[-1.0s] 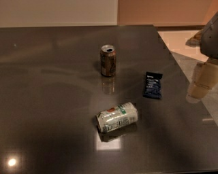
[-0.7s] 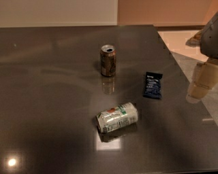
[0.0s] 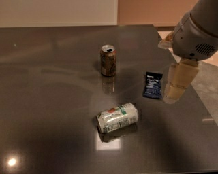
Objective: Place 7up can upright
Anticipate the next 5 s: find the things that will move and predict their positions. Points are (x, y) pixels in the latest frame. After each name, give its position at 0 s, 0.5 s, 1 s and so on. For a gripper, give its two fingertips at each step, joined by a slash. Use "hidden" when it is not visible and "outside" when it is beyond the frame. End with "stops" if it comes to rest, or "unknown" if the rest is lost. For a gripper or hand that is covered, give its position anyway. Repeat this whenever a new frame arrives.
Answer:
silver 7up can: (118, 118) (118, 118) (118, 118) (117, 118) (117, 118) (117, 118) (117, 115) (116, 108) (113, 99) (106, 98) (100, 98)
robot gripper: (169, 101)/(159, 46) (154, 114)/(140, 57) (139, 126)/(120, 69) (127, 134)/(107, 81) (121, 133)/(108, 95) (116, 132)/(108, 109) (114, 128)/(107, 109) (112, 120)/(105, 101) (108, 107)/(102, 90) (102, 106)/(99, 88) (96, 104)/(97, 85)

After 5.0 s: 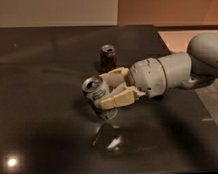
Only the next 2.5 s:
silver 7up can: (100, 98) (102, 101) (104, 104) (106, 106) (107, 107) (104, 107)
robot gripper: (96, 104)/(97, 85) (99, 106)/(100, 87) (101, 109)/(103, 90) (103, 111)/(106, 92) (105, 113)/(107, 94) (115, 130)/(110, 83)

